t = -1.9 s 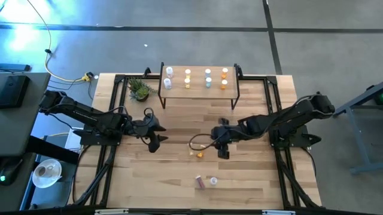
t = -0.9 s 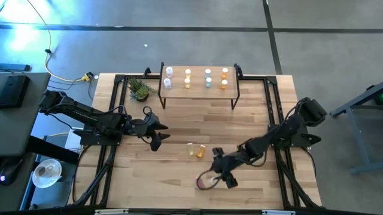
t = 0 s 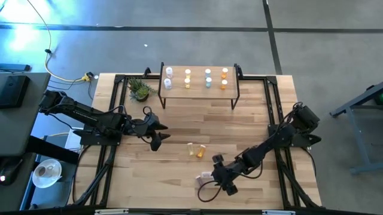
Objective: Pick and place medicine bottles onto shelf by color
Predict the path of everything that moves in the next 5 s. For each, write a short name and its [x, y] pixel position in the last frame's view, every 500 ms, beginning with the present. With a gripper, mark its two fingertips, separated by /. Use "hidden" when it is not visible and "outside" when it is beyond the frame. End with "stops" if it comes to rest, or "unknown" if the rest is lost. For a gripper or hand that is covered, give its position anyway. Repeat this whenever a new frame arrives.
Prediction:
white medicine bottle: [208, 175] [205, 172] [202, 170] [201, 169] [201, 170] [202, 171] [199, 171] [200, 170] [196, 161] [191, 152] [192, 136]
robot's left gripper: [168, 128]/[170, 136] [169, 128]/[171, 135] [173, 131]/[175, 138] [174, 129]/[175, 137] [174, 124]/[176, 132] [174, 125]/[176, 133] [174, 125]/[176, 133] [174, 125]/[176, 133] [174, 131]/[175, 139] [178, 136]/[177, 144] [186, 127]/[185, 136]
robot's right gripper: [215, 185]/[211, 176] [209, 175]/[207, 167] [204, 167]/[204, 158] [200, 164]/[203, 157] [201, 166]/[206, 161] [202, 170]/[208, 166] [199, 171]/[205, 168] [203, 171]/[209, 167] [204, 170]/[207, 167] [191, 159]/[193, 155] [191, 143]/[193, 138]

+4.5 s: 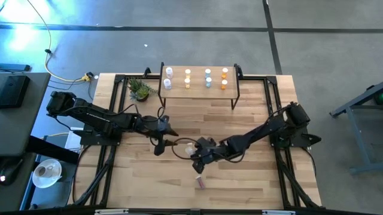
white medicine bottle: [191, 152] [192, 136] [192, 124] [189, 118] [187, 113] [186, 110] [186, 110] [181, 103] [171, 93] [167, 89] [166, 87]
robot's left gripper: [178, 136]/[177, 144] [186, 127]/[185, 136] [187, 115]/[186, 125] [186, 106]/[186, 116] [185, 102]/[186, 112] [185, 103]/[186, 111] [186, 105]/[186, 111] [184, 98]/[186, 103] [169, 88]/[174, 91] [165, 85]/[170, 87] [165, 83]/[169, 85]
robot's right gripper: [191, 159]/[193, 155] [191, 143]/[193, 138] [192, 125]/[194, 119] [189, 115]/[191, 109] [184, 116]/[186, 111] [184, 116]/[186, 110] [185, 117]/[187, 110] [190, 113]/[193, 103] [199, 107]/[203, 97] stops

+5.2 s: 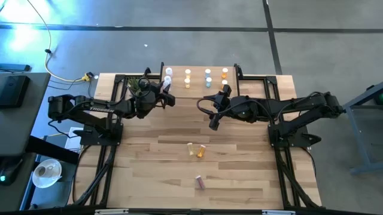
robot's left gripper: [165, 82]/[170, 84] [166, 83]/[171, 86] [167, 84]/[171, 86] [166, 84]/[173, 88] [166, 82]/[172, 86] [166, 91]/[172, 98] [161, 102]/[164, 109] [155, 108]/[158, 116] stops
robot's right gripper: [200, 107]/[204, 98] [200, 107]/[204, 98] [200, 107]/[204, 98] [200, 107]/[204, 98] [200, 107]/[204, 98] [199, 119]/[202, 110] [194, 124]/[198, 115] [191, 133]/[196, 126] [189, 146]/[195, 141] [188, 147]/[194, 142] [188, 150]/[194, 145]

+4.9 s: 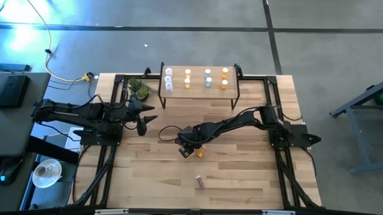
yellow medicine bottle: hidden hidden hidden hidden hidden [204, 122] [197, 125] [193, 127] [192, 128] [191, 126] [190, 121]
robot's left gripper: [155, 108]/[157, 116] [155, 108]/[157, 116] [155, 109]/[157, 116] [155, 109]/[157, 117] [155, 109]/[157, 116] [156, 110]/[159, 118] [172, 114]/[174, 122] [185, 122]/[185, 130] [191, 122]/[190, 131] stops
robot's right gripper: [188, 150]/[194, 145] [190, 149]/[193, 146] [185, 143]/[186, 140] [189, 130]/[190, 126] [200, 117]/[201, 114] [205, 121]/[207, 119] [196, 127]/[196, 124] [191, 131]/[191, 127] [191, 131]/[190, 127] [190, 129]/[190, 125] [189, 123]/[189, 119]

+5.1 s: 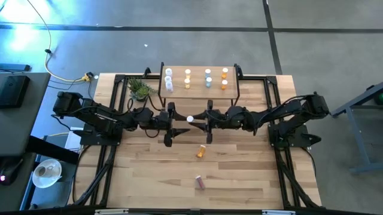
yellow medicine bottle: [190, 119] [189, 119] [188, 119] [187, 119] [187, 118] [187, 112] stops
robot's left gripper: [191, 121]/[190, 130] [191, 119]/[191, 128] [191, 119]/[191, 125] [191, 120]/[191, 124] [190, 119]/[190, 122] [188, 113]/[189, 116] stops
robot's right gripper: [189, 122]/[189, 118] [186, 122]/[186, 118] [186, 122]/[186, 119] [186, 123]/[186, 119] [186, 126]/[186, 119] [193, 123]/[195, 115] [198, 104]/[201, 97] [189, 108]/[191, 100] [186, 113]/[187, 105] stops

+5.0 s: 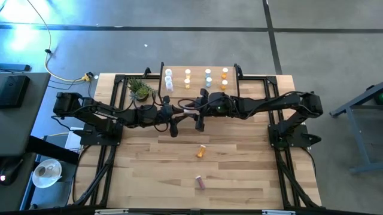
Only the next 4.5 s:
yellow medicine bottle: [187, 110] [187, 110] [187, 110] [188, 111] [189, 103] [189, 97] [188, 91] stops
robot's left gripper: [188, 111]/[189, 115] [188, 111]/[189, 114] [188, 111]/[189, 115] [188, 113]/[190, 120] [178, 110]/[180, 119] [173, 107]/[175, 115] stops
robot's right gripper: [184, 113]/[185, 107] [185, 113]/[185, 108] [185, 113]/[186, 109] [186, 113]/[187, 109] [187, 101]/[189, 97] [186, 91]/[188, 88] stops

